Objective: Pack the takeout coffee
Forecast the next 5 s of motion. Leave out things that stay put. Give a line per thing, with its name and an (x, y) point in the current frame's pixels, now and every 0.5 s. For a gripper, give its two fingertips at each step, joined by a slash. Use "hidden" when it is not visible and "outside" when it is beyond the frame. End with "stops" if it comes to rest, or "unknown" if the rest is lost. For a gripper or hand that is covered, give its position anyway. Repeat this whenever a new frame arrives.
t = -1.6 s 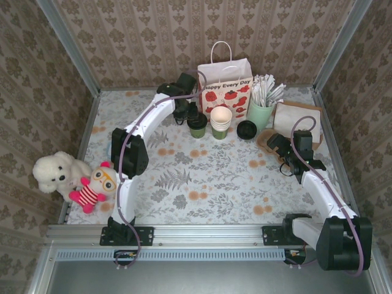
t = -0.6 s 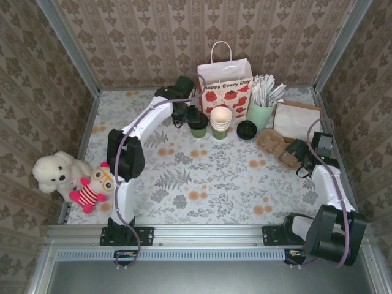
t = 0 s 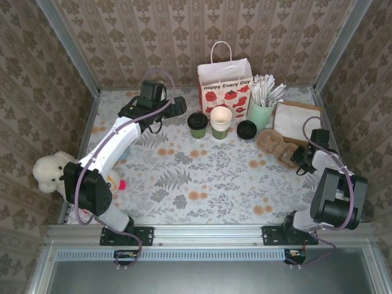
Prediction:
paper bag with red print: (225, 89) (225, 89) (225, 89) (223, 89) (217, 89) (212, 89) (204, 89) (197, 90) (179, 94) (162, 112) (168, 135)
brown cardboard cup carrier: (279, 149) (258, 159) (238, 169) (224, 169) stops
robot's left gripper: (160, 110)/(181, 105) (160, 102)/(179, 95) (187, 79)/(206, 79) (193, 76)/(198, 77) (182, 66)/(182, 66) (174, 65)/(190, 64) (184, 75)/(194, 74) (179, 77)/(179, 77) (152, 80)/(153, 80) (128, 107)/(128, 107) (141, 138)/(142, 138)
robot's right gripper: (295, 159)/(300, 163) (293, 152)/(294, 153) (263, 172)/(264, 173) (244, 171)/(250, 172) (240, 160)/(261, 165) (241, 158)/(263, 163) (239, 159)/(261, 163) (238, 159)/(260, 163) (229, 155)/(251, 158) (217, 162)/(239, 161) (217, 171)/(235, 171)

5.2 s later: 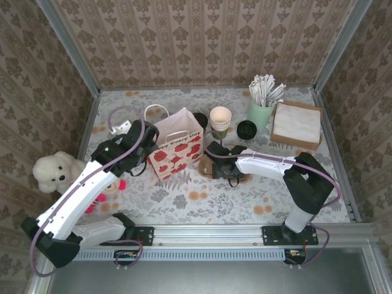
paper bag with red print: (175, 143) (177, 141) (176, 141) (175, 141) (175, 141) (175, 142) (175, 142) (183, 147) (198, 153) (206, 157) (204, 154)
brown cardboard cup carrier: (225, 169) (243, 170) (246, 170) (246, 167) (236, 156) (209, 136) (182, 116) (182, 119) (200, 136) (211, 147) (210, 150)
robot's left gripper: (144, 144)/(144, 144) (152, 147)/(159, 143) (123, 147)/(145, 137) (120, 129)/(141, 121) (131, 112)/(152, 112) (150, 104)/(153, 105) (153, 103)/(153, 103) (157, 104)/(157, 104) (182, 110)/(182, 110) (191, 111)/(191, 111) (190, 105)/(190, 105)
robot's right gripper: (219, 173)/(234, 172) (240, 175)/(254, 174) (238, 168)/(252, 168) (241, 167)/(249, 167) (248, 150)/(254, 151) (227, 101)/(233, 102) (172, 98)/(176, 100) (175, 118)/(178, 119) (205, 139)/(209, 140) (207, 146)/(213, 146) (206, 151)/(212, 150)

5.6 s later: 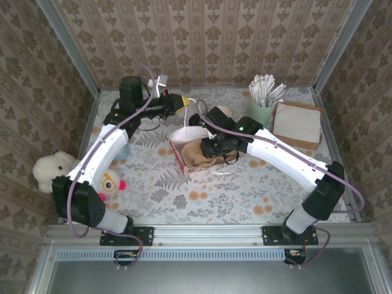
paper bag with red print: (202, 152) (204, 153) (205, 154) (207, 159) (208, 159) (208, 157) (209, 155) (209, 154) (210, 154) (208, 156) (207, 157)
brown cardboard cup carrier: (208, 153) (208, 158) (209, 163) (211, 167) (210, 166) (211, 163) (210, 161) (210, 161) (209, 163) (208, 165) (207, 166)
robot's left gripper: (188, 103)/(188, 103) (186, 103)/(186, 103) (191, 100)/(191, 100) (191, 107)/(192, 107) (170, 120)/(184, 139) (207, 155)/(211, 182) (219, 168)/(218, 197) (221, 174)/(221, 174) (221, 171)/(221, 172) (175, 131)/(190, 155) (158, 119)/(176, 126)
robot's right gripper: (206, 151)/(211, 149) (205, 154)/(210, 152) (204, 159)/(210, 157) (207, 166)/(212, 164) (205, 166)/(211, 163) (205, 165)/(211, 163) (205, 164)/(211, 162) (205, 164)/(211, 162) (207, 168)/(212, 166) (203, 169)/(209, 167) (203, 169)/(208, 167)

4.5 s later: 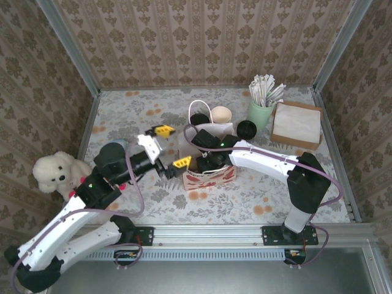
robot's left gripper: (176, 132)/(191, 156) (158, 119)/(176, 126) (163, 125)/(177, 129) (171, 131)/(183, 135) (172, 136)/(183, 139) (177, 141)/(181, 142) (178, 140)/(178, 140) (176, 139)/(176, 139) stops
robot's right gripper: (203, 169)/(209, 167) (203, 169)/(208, 167) (203, 170)/(209, 169) (201, 171)/(209, 169) (197, 170)/(210, 167) (192, 165)/(210, 162) (198, 170)/(211, 168) (196, 169)/(208, 164) (203, 174)/(204, 173) (205, 179)/(206, 177) (204, 178)/(205, 176)

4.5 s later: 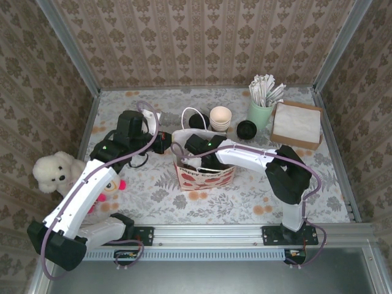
robot's left gripper: (172, 138)/(172, 138) (174, 137)/(174, 137) (175, 136)/(175, 136) (177, 136)/(177, 136) (176, 137)/(176, 137) (179, 138)/(179, 138) stops
robot's right gripper: (205, 179)/(206, 177) (204, 179)/(205, 176) (205, 181)/(206, 178) (204, 181)/(205, 175) (200, 181)/(202, 173) (198, 181)/(199, 172) (200, 179)/(201, 171) (200, 178)/(201, 169) (200, 178)/(200, 168) (198, 179)/(198, 165) (191, 174)/(193, 152)

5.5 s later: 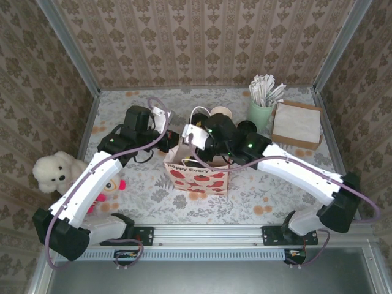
paper bag with red print: (198, 163) (200, 161) (201, 160) (198, 162) (193, 162) (194, 161) (191, 160) (188, 155) (178, 151) (168, 149) (164, 151)
brown cardboard cup carrier: (200, 173) (201, 171) (201, 171) (196, 174) (192, 170) (194, 168) (192, 167) (186, 162) (177, 156) (168, 154) (164, 158)
robot's left gripper: (180, 138)/(180, 138) (179, 138)/(179, 138) (181, 138)/(181, 138) (182, 136)/(182, 136) (173, 127)/(180, 129) (154, 121)/(171, 123) (140, 122)/(159, 117) (137, 121)/(155, 116) (126, 127)/(147, 119) (112, 137)/(133, 124) (114, 137)/(135, 125)
robot's right gripper: (187, 156)/(195, 131) (220, 122)/(239, 106) (207, 142)/(216, 129) (205, 145)/(207, 143) (206, 147)/(206, 146) (206, 147)/(206, 146) (203, 147)/(203, 147) (202, 144)/(202, 144) (191, 142)/(192, 142) (181, 131)/(182, 131) (171, 140)/(179, 137)

